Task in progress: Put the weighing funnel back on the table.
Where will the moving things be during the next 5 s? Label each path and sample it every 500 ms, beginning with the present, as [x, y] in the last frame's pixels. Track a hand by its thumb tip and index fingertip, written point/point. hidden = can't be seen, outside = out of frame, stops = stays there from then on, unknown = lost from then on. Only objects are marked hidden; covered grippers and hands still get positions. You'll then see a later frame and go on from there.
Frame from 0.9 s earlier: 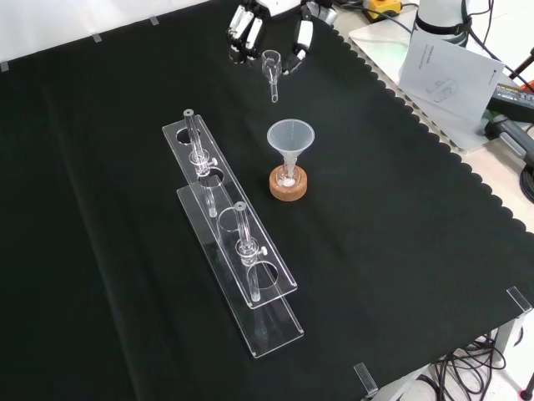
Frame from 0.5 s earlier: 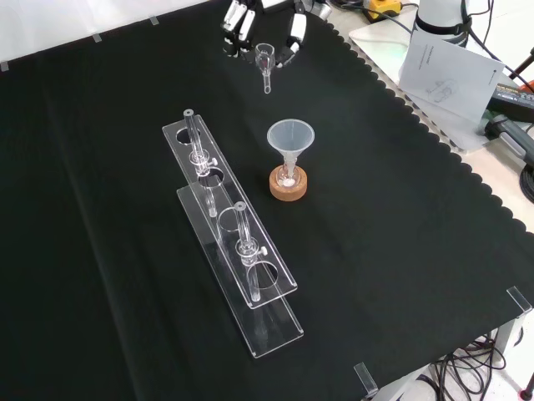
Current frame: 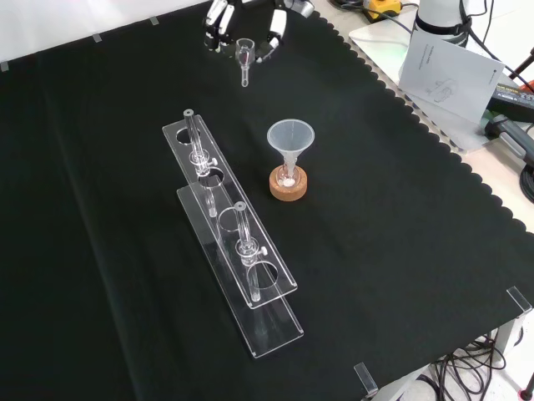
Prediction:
glass weighing funnel: [245, 57] [220, 63] [206, 73] [200, 89] [195, 106] [190, 121] [188, 127] [186, 130] [183, 132] stops
five-fingered robot hand: [258, 60]/[232, 53] [233, 66]/[207, 58] [218, 75]/[193, 69] [212, 91]/[188, 85] [207, 107]/[182, 102] [203, 121]/[177, 117] [202, 126]/[175, 123] [199, 129]/[172, 126] [196, 130]/[170, 128] stops

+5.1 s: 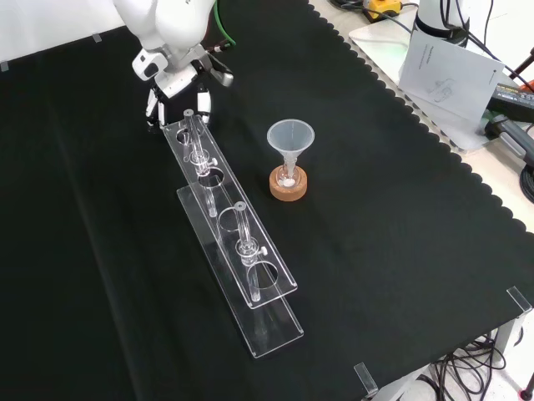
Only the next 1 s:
five-fingered robot hand: [198, 132]/[168, 134] [201, 129]/[160, 135] [205, 123]/[154, 127]

